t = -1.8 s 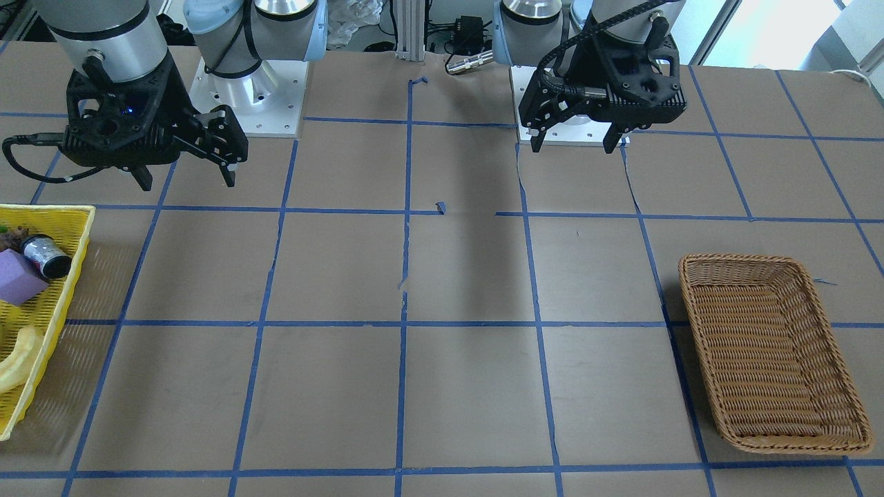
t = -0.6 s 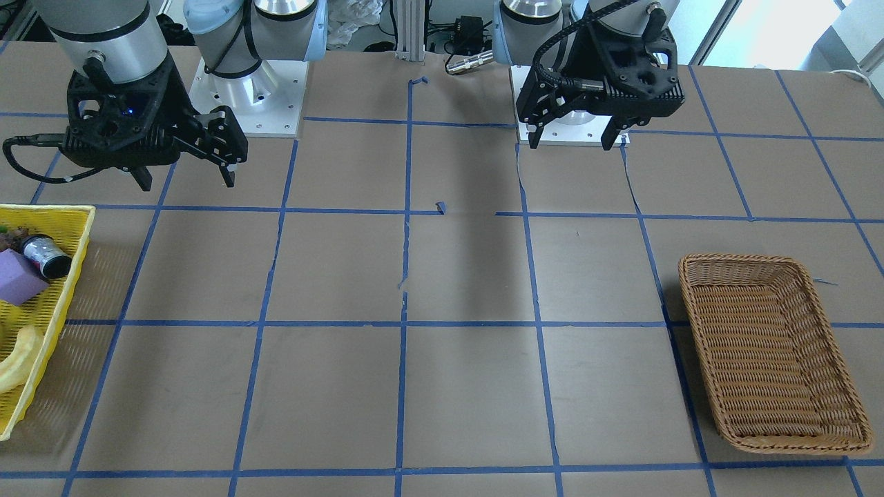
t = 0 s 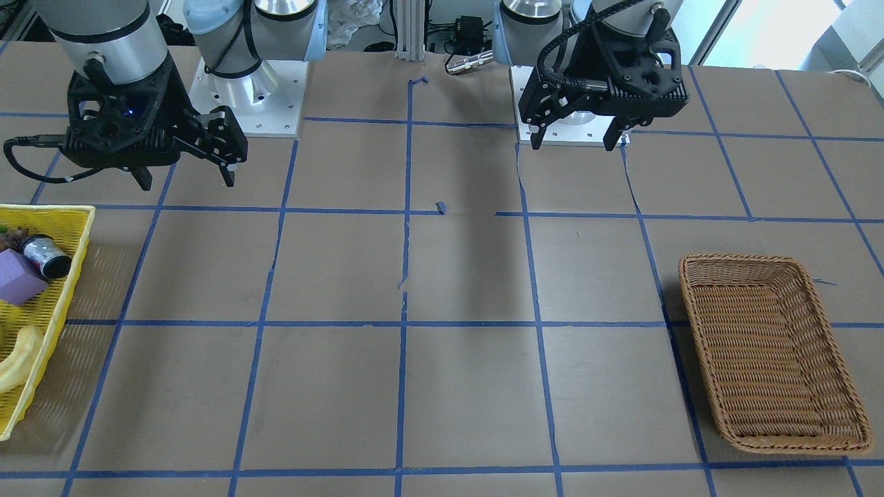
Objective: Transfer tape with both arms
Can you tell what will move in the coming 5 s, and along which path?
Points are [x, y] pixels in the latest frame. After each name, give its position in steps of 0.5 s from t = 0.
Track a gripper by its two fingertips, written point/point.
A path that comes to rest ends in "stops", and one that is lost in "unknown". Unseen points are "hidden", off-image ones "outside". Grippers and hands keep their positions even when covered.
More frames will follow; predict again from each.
robot's right gripper: [229, 182]/[153, 186] [228, 182]/[152, 185] [236, 178]/[160, 183] [253, 166]/[182, 170] [245, 165]/[175, 165] [231, 166]/[159, 162] [233, 166]/[161, 162] [233, 167]/[161, 163] [189, 195]/[118, 186] [25, 270]/outside outside

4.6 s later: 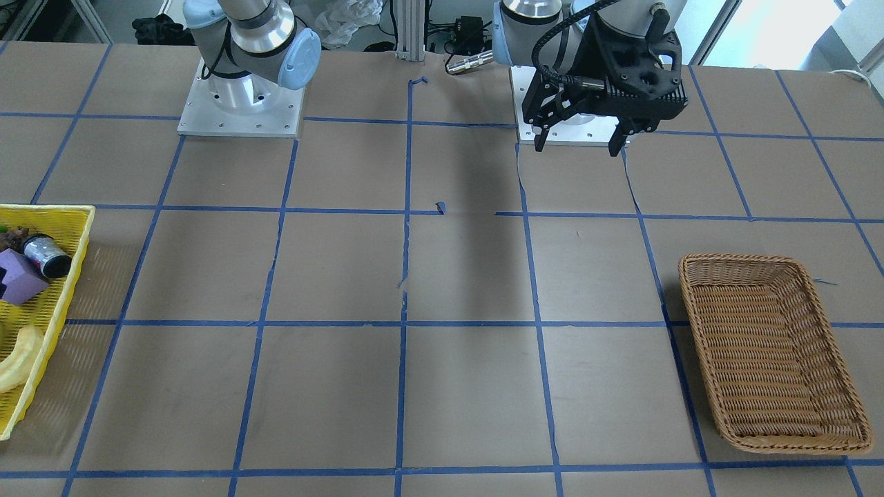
yellow tape roll: hidden hidden hidden hidden hidden hidden [289, 318] [345, 317] [401, 316] [409, 316] [409, 315]
robot's left gripper: [607, 153]/[540, 149] [607, 153]/[540, 149] [607, 153]/[540, 149] [608, 158]/[543, 150] [609, 154]/[542, 150] [609, 149]/[543, 151] [610, 157]/[542, 151] [611, 152]/[544, 150] [621, 150]/[554, 152] [610, 165]/[545, 166] [533, 257]/[484, 265]
robot's right gripper: outside outside outside outside outside [159, 318]/[143, 315] [361, 319]/[348, 315] [419, 324]/[408, 320] [440, 323]/[429, 319] [441, 317]/[401, 304] [296, 271]/[234, 259]

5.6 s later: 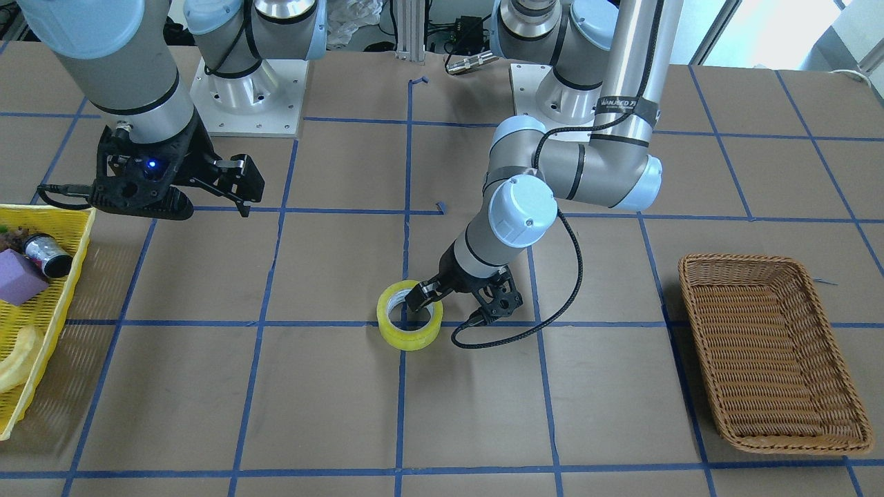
yellow tape roll: [409, 315] [467, 337] [526, 357] [604, 354] [681, 351] [758, 348] stops
robot's left gripper: [454, 286]/[417, 305] [438, 311]/[424, 317] [568, 347]/[556, 349] [754, 330]/[741, 327] [804, 330]/[786, 325] [818, 318]/[763, 304] [741, 233]/[671, 225] [637, 165]/[567, 167] [622, 151]/[553, 153] stops
robot's right gripper: [245, 210]/[176, 204] [248, 190]/[178, 185] [246, 177]/[174, 172] [245, 172]/[173, 167] [244, 168]/[173, 163] [245, 168]/[173, 163] [243, 168]/[171, 164] [242, 165]/[169, 165] [248, 162]/[176, 163] stops

